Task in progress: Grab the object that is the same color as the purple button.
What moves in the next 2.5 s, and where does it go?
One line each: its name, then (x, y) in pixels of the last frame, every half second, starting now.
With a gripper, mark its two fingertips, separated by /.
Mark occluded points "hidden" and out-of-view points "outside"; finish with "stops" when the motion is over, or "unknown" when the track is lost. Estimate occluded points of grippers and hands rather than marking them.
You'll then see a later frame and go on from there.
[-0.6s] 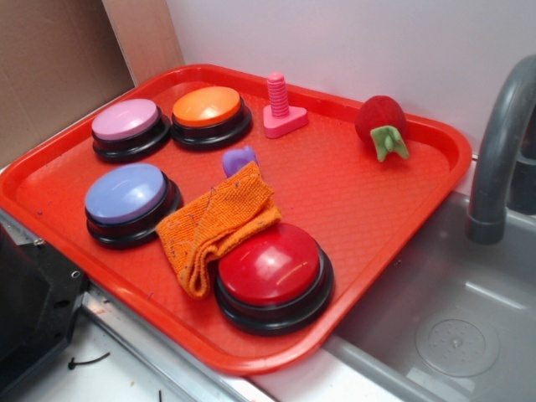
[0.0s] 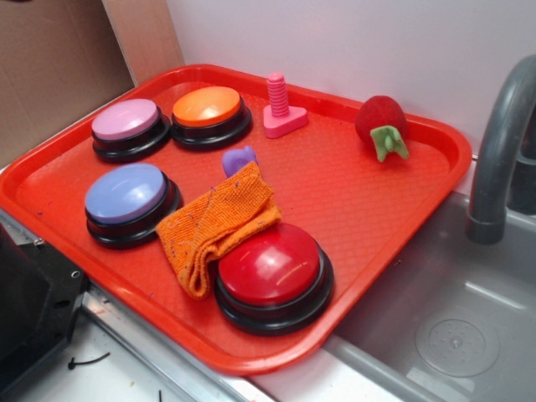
small purple rubber duck: (240, 164) (240, 164) (240, 164) (237, 164) (220, 154) (205, 136)
robot's right gripper: outside (66, 43)/(136, 31) (162, 99)/(227, 94) (208, 160)/(266, 163) (219, 171)/(260, 172) (196, 116)/(237, 115)

